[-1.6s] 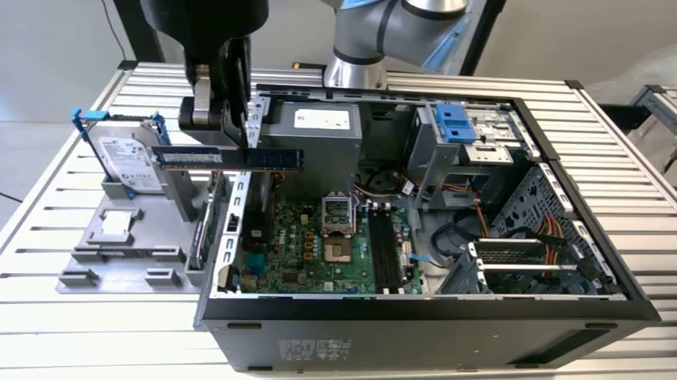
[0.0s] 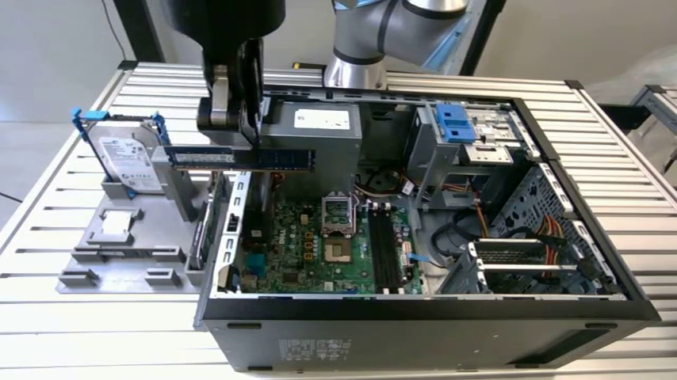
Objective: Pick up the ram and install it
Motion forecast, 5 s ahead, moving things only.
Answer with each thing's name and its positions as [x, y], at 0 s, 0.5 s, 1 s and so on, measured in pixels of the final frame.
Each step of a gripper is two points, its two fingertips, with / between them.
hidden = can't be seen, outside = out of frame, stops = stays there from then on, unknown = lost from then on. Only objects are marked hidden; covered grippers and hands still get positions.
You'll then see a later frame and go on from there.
blue RAM stick: [240, 159] [244, 159] [247, 159] [251, 159] [255, 159] [259, 159] [263, 159] [267, 159] [270, 159] [274, 159] [278, 159]
gripper: [250, 157]/[250, 157] [254, 157]/[254, 157] [258, 157]/[258, 157] [261, 157]/[261, 157] [265, 158]/[265, 158] [269, 158]/[269, 158] [272, 158]/[272, 158] [276, 158]/[276, 158] [280, 158]/[280, 158] [283, 158]/[283, 158] [287, 158]/[287, 158]

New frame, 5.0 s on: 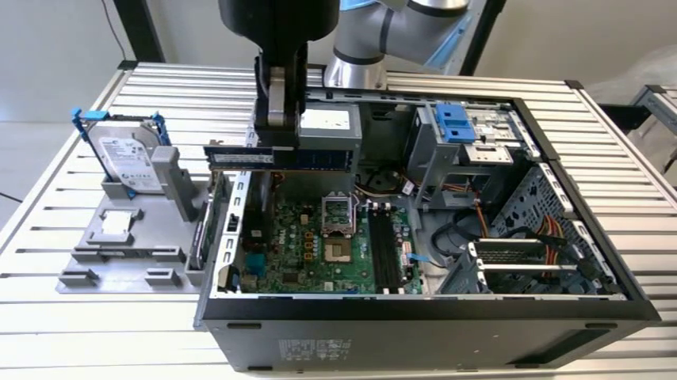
blue RAM stick: [278, 159] [282, 159] [286, 159] [290, 159] [294, 159] [299, 159] [303, 159] [307, 159] [311, 159] [315, 159] [319, 159]
gripper: [287, 158]/[287, 158] [291, 158]/[291, 158] [295, 158]/[295, 158] [300, 158]/[300, 158] [304, 158]/[304, 158] [308, 158]/[308, 158] [312, 158]/[312, 158] [316, 158]/[316, 158] [320, 158]/[320, 158] [324, 158]/[324, 158] [328, 159]/[328, 159]

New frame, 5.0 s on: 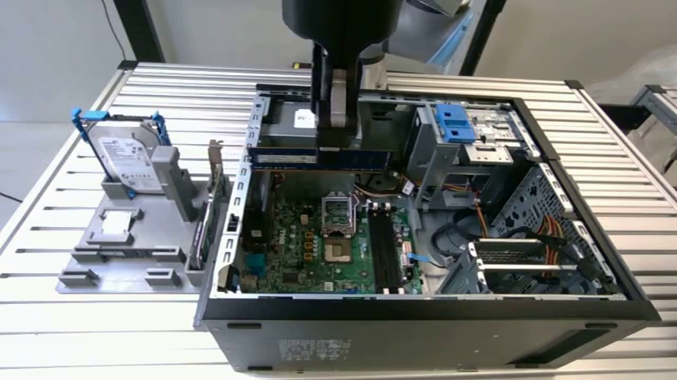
blue RAM stick: [319, 159] [324, 159] [328, 159] [332, 159] [336, 159] [340, 159] [343, 159] [346, 159] [350, 159] [353, 159] [356, 159]
gripper: [328, 159]/[328, 159] [332, 159]/[332, 159] [336, 159]/[336, 159] [340, 159]/[340, 159] [343, 159]/[343, 159] [347, 159]/[347, 159] [351, 159]/[351, 159] [354, 159]/[354, 159] [357, 159]/[357, 159] stops

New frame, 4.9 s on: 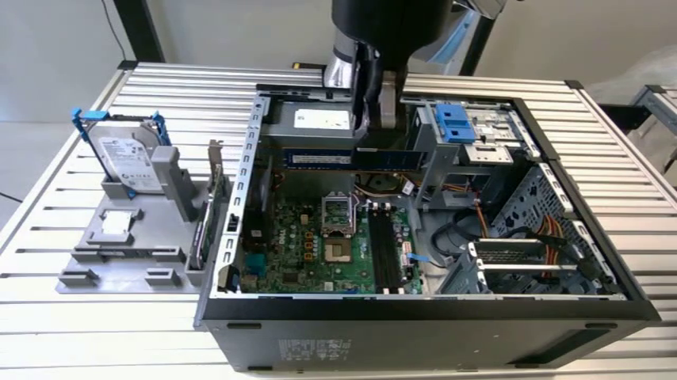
blue RAM stick: [355, 159] [357, 159] [359, 159] [362, 158] [365, 157] [368, 155] [371, 153] [374, 153] [376, 152] stops
gripper: [362, 159]/[362, 159] [363, 159]/[363, 159] [366, 159]/[366, 159] [369, 158]/[369, 158] [373, 156]/[373, 156] [374, 154]/[374, 154] [376, 153]/[376, 153] [378, 152]/[378, 152] [381, 151]/[381, 151] stops

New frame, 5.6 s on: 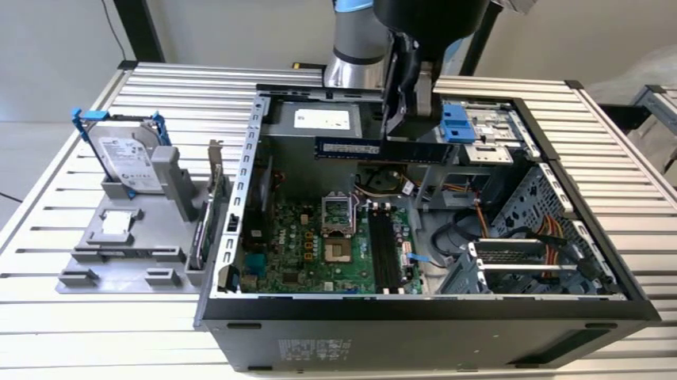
blue RAM stick: [383, 151] [386, 151] [388, 150] [391, 150] [392, 149] [392, 144] [392, 141] [392, 140] [392, 139] [393, 135] [393, 132]
gripper: [389, 150]/[389, 150] [391, 150]/[391, 150] [394, 149]/[394, 149] [396, 149]/[396, 149] [399, 149]/[399, 149] [398, 145]/[398, 145] [398, 141]/[398, 141] [397, 139]/[397, 139] [397, 138]/[397, 138] [399, 137]/[399, 137] [399, 131]/[399, 131]

